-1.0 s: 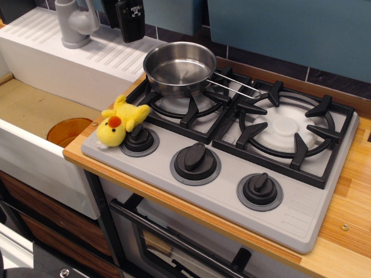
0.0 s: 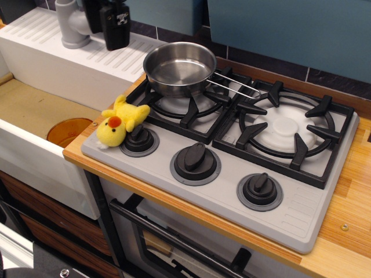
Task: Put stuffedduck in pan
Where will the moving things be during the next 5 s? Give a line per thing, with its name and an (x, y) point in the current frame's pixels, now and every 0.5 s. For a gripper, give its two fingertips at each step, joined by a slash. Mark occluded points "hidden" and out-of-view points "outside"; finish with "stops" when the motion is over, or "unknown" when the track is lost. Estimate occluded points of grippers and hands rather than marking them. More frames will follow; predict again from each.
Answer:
yellow stuffed duck: (121, 121) (121, 121) (121, 121) (114, 118) (108, 115) (106, 111) (109, 45) (149, 3) (185, 1) (185, 56) (185, 67)
black robot gripper: (118, 47)/(99, 31) (118, 81)/(97, 60) (115, 109)/(93, 85) (114, 126)/(94, 100) (114, 142)/(94, 116) (108, 135)/(91, 113) (110, 70)/(94, 50) (149, 19)/(136, 1) (187, 16)/(174, 1) (187, 28)/(169, 11) (184, 42)/(165, 24)

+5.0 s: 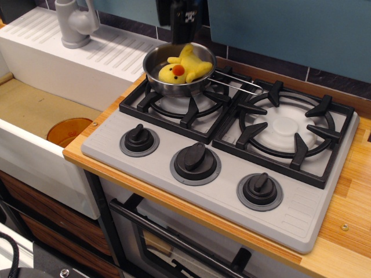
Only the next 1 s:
black robot gripper: (184, 42)/(165, 24) (171, 42)/(153, 23) (168, 37)/(150, 19)

